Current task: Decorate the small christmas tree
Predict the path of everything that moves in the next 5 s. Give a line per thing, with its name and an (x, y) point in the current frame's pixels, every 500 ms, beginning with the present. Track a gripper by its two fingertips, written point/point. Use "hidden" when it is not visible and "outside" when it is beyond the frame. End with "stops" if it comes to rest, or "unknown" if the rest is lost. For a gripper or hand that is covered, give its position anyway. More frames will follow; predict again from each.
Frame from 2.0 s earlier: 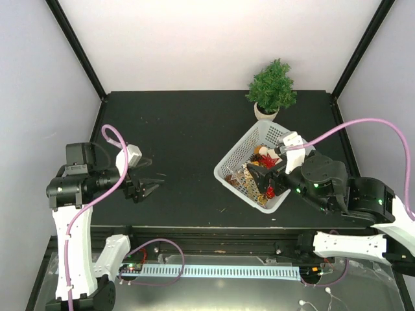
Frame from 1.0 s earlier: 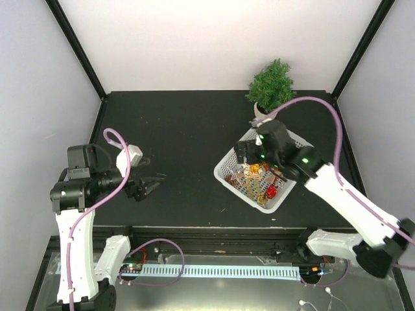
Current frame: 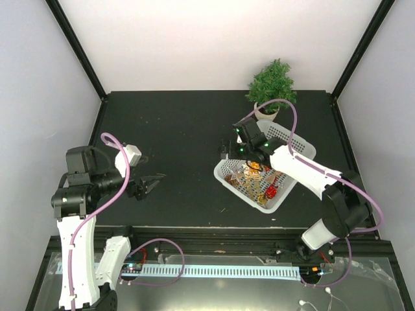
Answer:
white plastic basket: (265, 167) (265, 167) (266, 167) (282, 166) (298, 165) (302, 165) stops
gold gift box ornament: (254, 168) (254, 168) (255, 169) hidden hidden (287, 172) stops
red star tree topper: (268, 162) hidden hidden hidden hidden hidden (294, 161) stops
robot's right gripper: (219, 150)/(241, 151) (192, 157)/(213, 155) (197, 159)/(218, 157) (212, 165)/(234, 162) (234, 168)/(257, 166) (236, 124)/(258, 125) (276, 86)/(288, 93) (283, 78)/(292, 84) (285, 76)/(293, 83) (280, 81)/(285, 86) (280, 82)/(280, 82)

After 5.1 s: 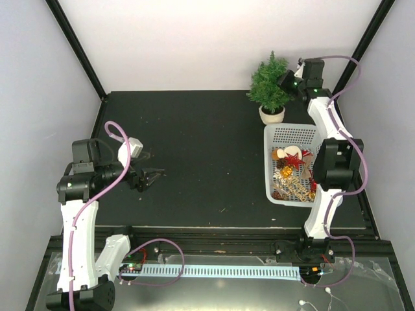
small potted christmas tree: (271, 88) (237, 92) (212, 118) (197, 140) (191, 154) (194, 157) (197, 158) (201, 160) (205, 160) stops
robot's left gripper: (149, 155)/(163, 171) (148, 156)/(163, 174) (144, 156)/(161, 175) (143, 156)/(161, 175) (142, 157)/(160, 177) (141, 157)/(160, 177) (139, 157)/(158, 176) stops
robot's right gripper: (278, 79)/(278, 79) (243, 81)/(243, 81) (220, 109)/(221, 109) (201, 131)/(201, 131) (201, 149)/(201, 149) (202, 150)/(202, 150) (207, 155)/(208, 155) (209, 156)/(214, 154) (216, 162)/(225, 158) (234, 162)/(248, 159) (262, 153)/(278, 157)

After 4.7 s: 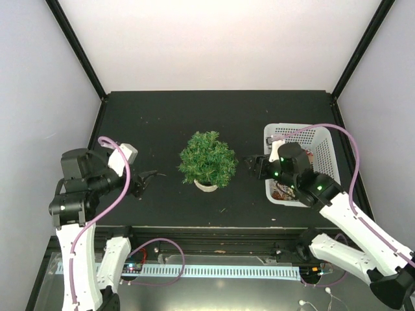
robot's left gripper: (135, 155)/(155, 172) (140, 157)/(158, 171) (148, 155)/(162, 166) (146, 149)/(162, 158) (148, 149)/(162, 156) (148, 148)/(162, 155) (149, 148)/(164, 158) (152, 150)/(167, 161) (154, 154)/(168, 166) stops
robot's right gripper: (244, 158)/(260, 157) (265, 155)/(281, 160) (284, 167)/(296, 173) (306, 172)/(316, 181) (303, 180)/(311, 188) (297, 177)/(306, 184) (286, 161)/(297, 166) (285, 165)/(297, 169) (278, 169)/(289, 172) (280, 162)/(292, 167) (283, 165)/(294, 171)

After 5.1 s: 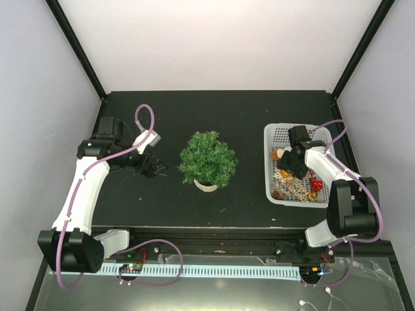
gold gift box ornament: (287, 172) (287, 172) hidden hidden hidden (227, 157) (218, 159) (212, 161) (207, 163) stops
robot's right gripper: (283, 167)/(293, 172) (282, 169)/(291, 174) (283, 169)/(289, 173) (285, 167)/(291, 170) (273, 154)/(281, 156) (238, 154)/(246, 151) (215, 165)/(223, 161) (207, 165)/(214, 161) (206, 166)/(212, 163) (206, 166)/(214, 161) (206, 165)/(217, 159)

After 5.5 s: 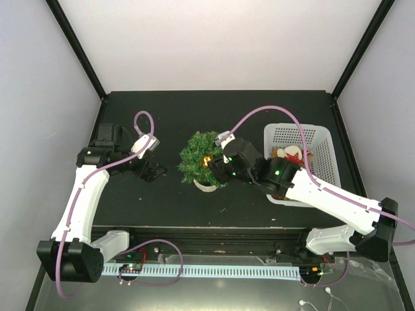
red star tree topper: (294, 161) (294, 161) (294, 161) (294, 161) (294, 161) (294, 161) (294, 160) (292, 155) (289, 151) (287, 144) (284, 135)
robot's right gripper: (208, 164)/(220, 158) (230, 160)/(242, 156) (272, 151)/(284, 154) (286, 173)/(295, 183) (290, 169)/(297, 183) (296, 162)/(300, 172) (294, 163)/(297, 173) (296, 154)/(298, 162) (296, 155)/(297, 157) (295, 147)/(296, 150) (294, 147)/(294, 148)

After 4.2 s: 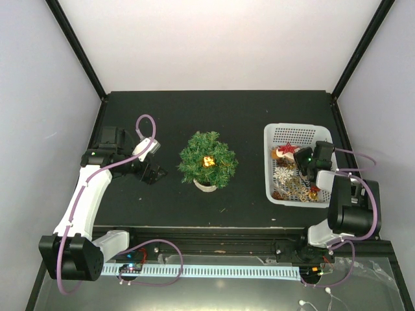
red star tree topper: (289, 150) (286, 140) (283, 131) (280, 122) (244, 124) (211, 125) (209, 123) (207, 121) (202, 122) stops
robot's right gripper: (296, 153)/(296, 155) (295, 148)/(295, 149) (297, 144)/(297, 144) (287, 123)/(287, 123) (251, 112)/(251, 112) (218, 126)/(218, 126) (218, 127)/(218, 127) (213, 123)/(213, 123) (209, 123)/(209, 123) stops

